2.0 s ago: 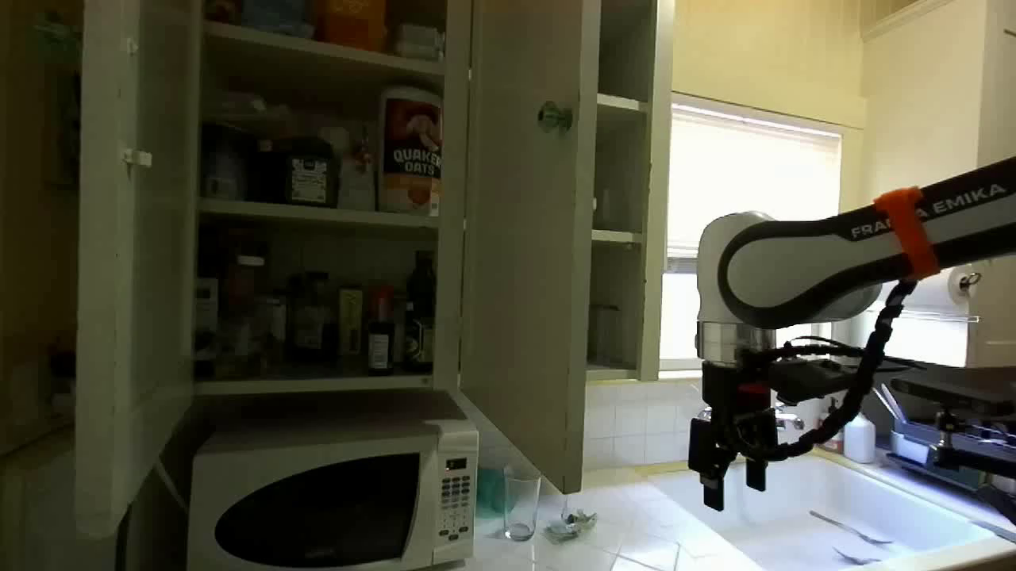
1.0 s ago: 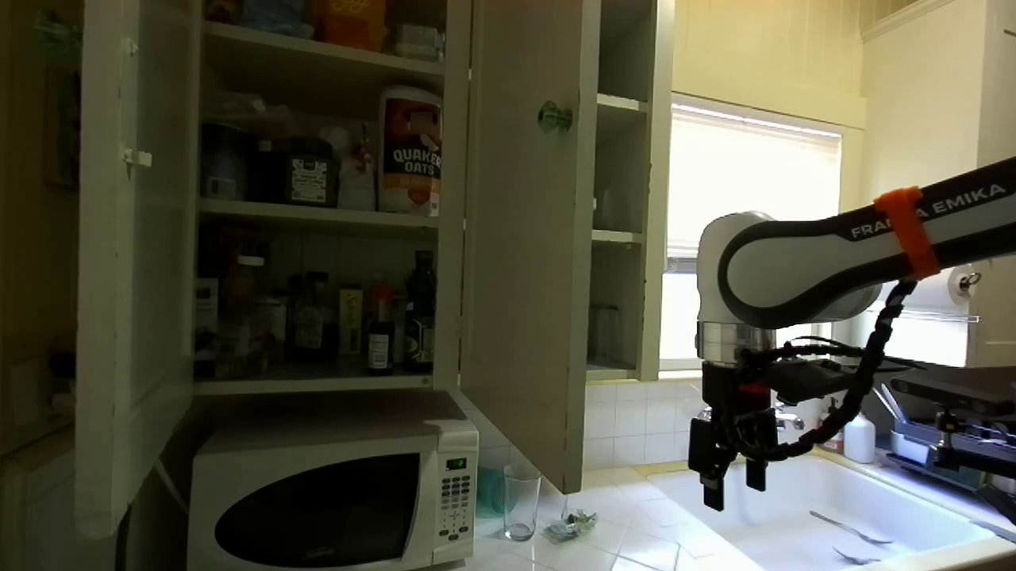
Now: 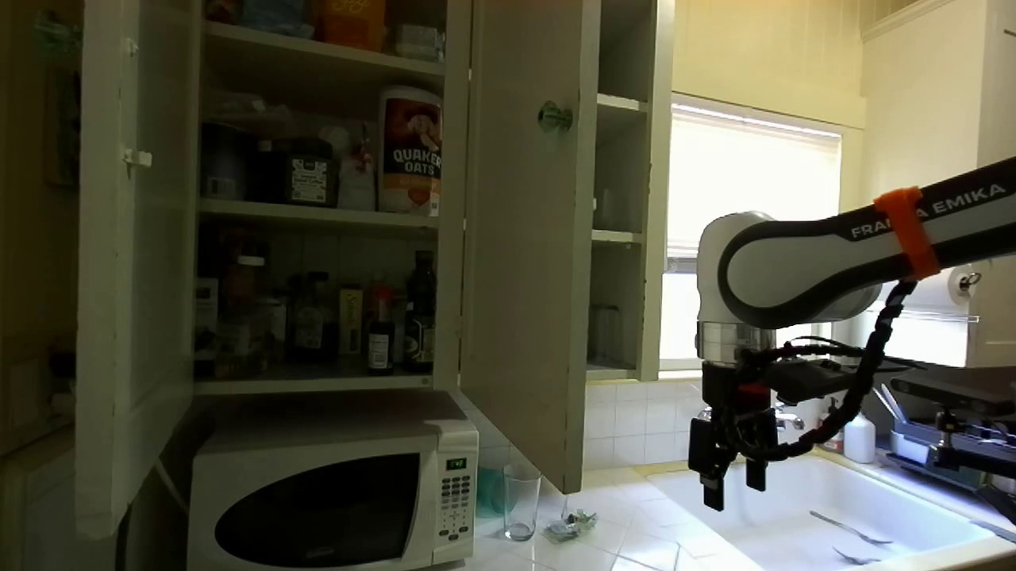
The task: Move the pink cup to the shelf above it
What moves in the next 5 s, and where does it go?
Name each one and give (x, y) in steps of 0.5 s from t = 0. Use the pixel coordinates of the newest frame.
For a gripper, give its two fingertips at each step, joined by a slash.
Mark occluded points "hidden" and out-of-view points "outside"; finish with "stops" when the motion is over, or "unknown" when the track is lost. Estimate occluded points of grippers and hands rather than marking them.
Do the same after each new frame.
gripper: (756, 489)/(718, 508) (758, 482)/(720, 501) (759, 410)/(724, 427) (730, 341)/(695, 349) (729, 340)/(695, 348) (726, 335)/(692, 343) (678, 305)/(654, 317) (634, 303)/(616, 317) (636, 303)/(618, 316) (616, 342)/(595, 351) (584, 354)/(559, 362)

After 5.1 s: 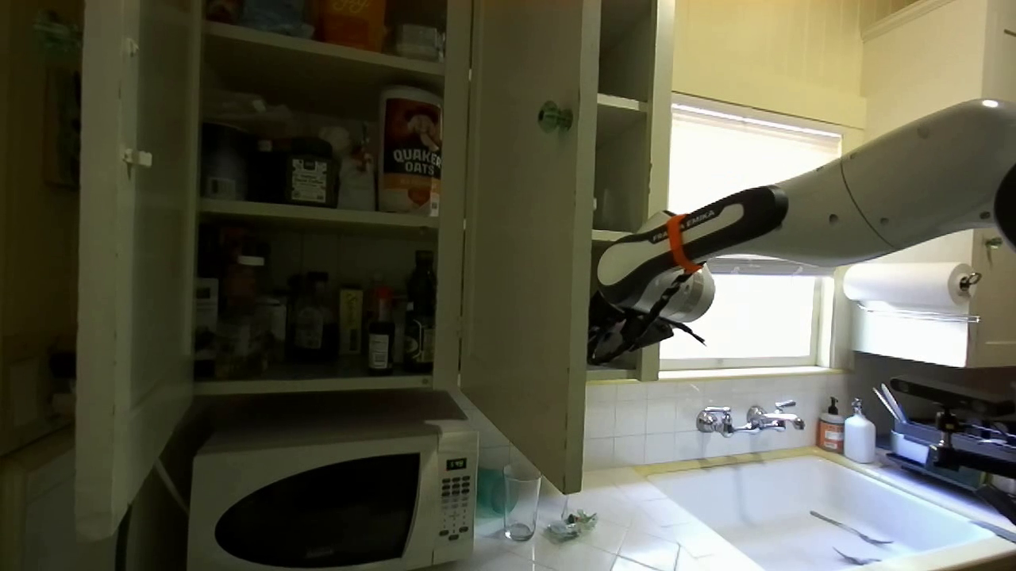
pink cup: hidden hidden hidden hidden hidden hidden hidden hidden (586, 335) (634, 285) (643, 243)
gripper: (584, 354)/(558, 363) (586, 353)/(560, 362) (582, 355)/(556, 360) (569, 353)/(543, 355) (559, 356)/(533, 359) (543, 357)/(522, 358) (549, 355)/(530, 359) (573, 341)/(554, 346) (596, 339)/(582, 347) (648, 295)/(638, 304) (654, 252)/(639, 253)

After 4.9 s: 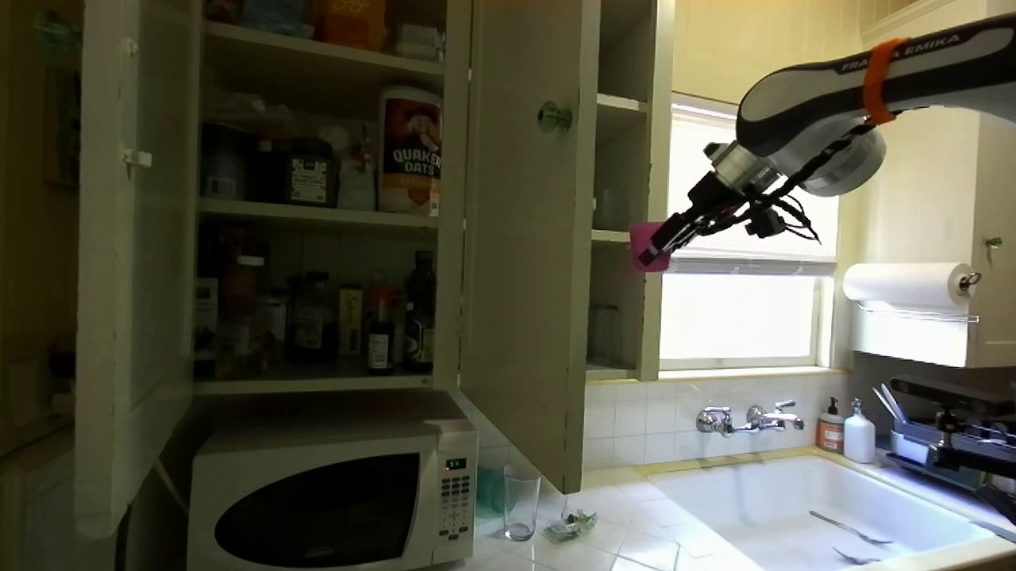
pink cup: (649, 247) (627, 231) (617, 214) (606, 193) (595, 188) hidden hidden hidden hidden hidden hidden
gripper: (658, 261)/(645, 264) (637, 245)/(620, 245) (633, 233)/(615, 232) (617, 208)/(597, 207) (609, 202)/(590, 201) (588, 217)/(567, 214) (579, 207)/(558, 204) (576, 215)/(554, 212) (576, 218)/(554, 215) stops

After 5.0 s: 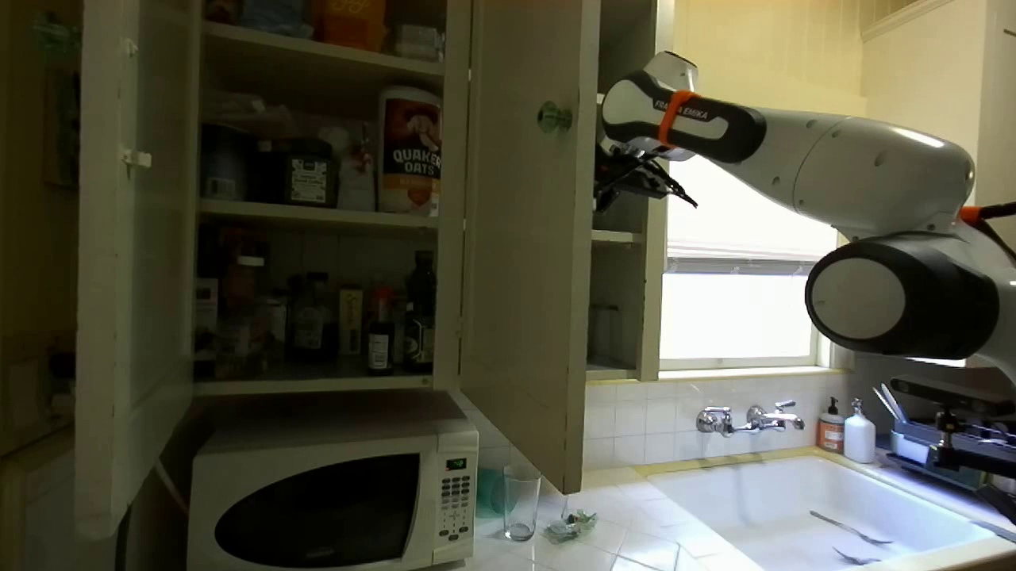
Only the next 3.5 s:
gripper: (582, 223)/(559, 220) (584, 224)/(557, 221) (581, 221)/(559, 218) (574, 225)/(552, 222) (578, 225)/(549, 223) (582, 224)/(551, 222) (590, 215)/(558, 212) (624, 201)/(590, 200)

